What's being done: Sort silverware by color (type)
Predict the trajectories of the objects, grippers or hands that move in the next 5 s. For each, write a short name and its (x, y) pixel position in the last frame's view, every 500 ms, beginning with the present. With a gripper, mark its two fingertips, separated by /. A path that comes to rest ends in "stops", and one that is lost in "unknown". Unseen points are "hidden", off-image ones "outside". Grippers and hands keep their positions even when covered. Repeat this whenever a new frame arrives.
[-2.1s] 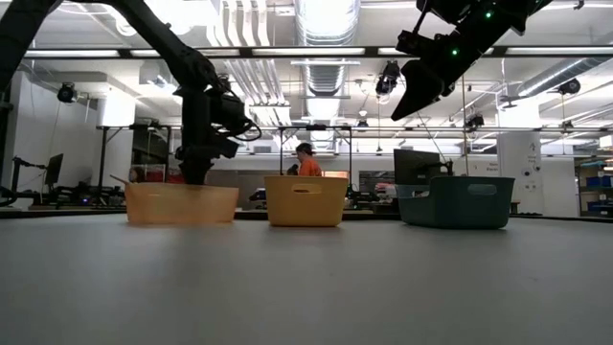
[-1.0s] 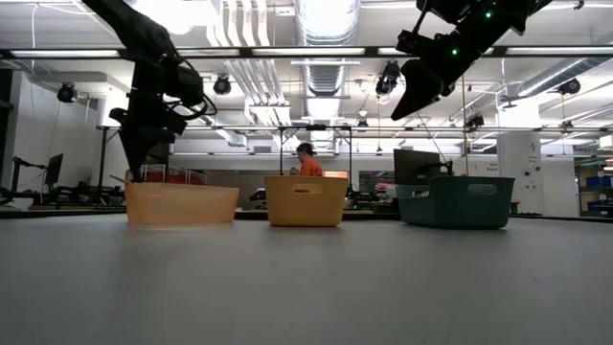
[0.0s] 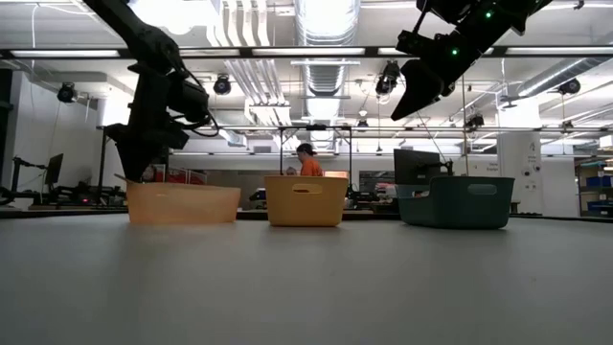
translucent orange bin: (183, 204) (184, 204) (184, 204) (192, 204) (200, 204) stops
robot's left gripper: (130, 181)/(132, 182) (129, 173)/(130, 174) (128, 181)/(129, 182) (134, 187)/(136, 188) (142, 188)/(144, 188) (168, 159)/(169, 159) (195, 172)/(194, 172) (196, 191)/(196, 192) (199, 190)/(199, 191) (201, 160)/(200, 160) (179, 105)/(177, 103)
robot's right gripper: (392, 120)/(394, 120) (392, 120)/(394, 120) (392, 120)/(394, 120) (392, 120)/(394, 120) (392, 120)/(394, 120) (392, 120)/(394, 120) (392, 120)/(394, 119) (392, 120)/(394, 119) (392, 120)/(394, 119) (382, 131)/(382, 132) (379, 119)/(380, 120)

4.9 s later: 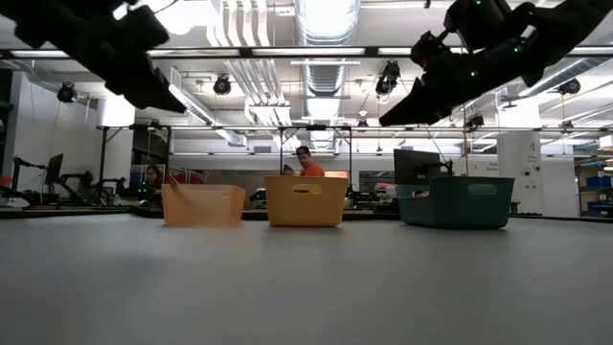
robot's left gripper: (184, 112)/(183, 111) (168, 80)/(167, 78) (159, 69)/(157, 67) (149, 57)/(147, 55) (149, 85)/(146, 84) (148, 78)/(144, 77) (149, 86)/(145, 83) (156, 98)/(153, 96) stops
robot's right gripper: (378, 124)/(379, 125) (390, 84)/(389, 85) (410, 66)/(409, 68) (429, 78)/(428, 80) (449, 92)/(448, 94) (467, 96)/(465, 98) (473, 103)/(470, 105) (473, 117)/(470, 119) stops

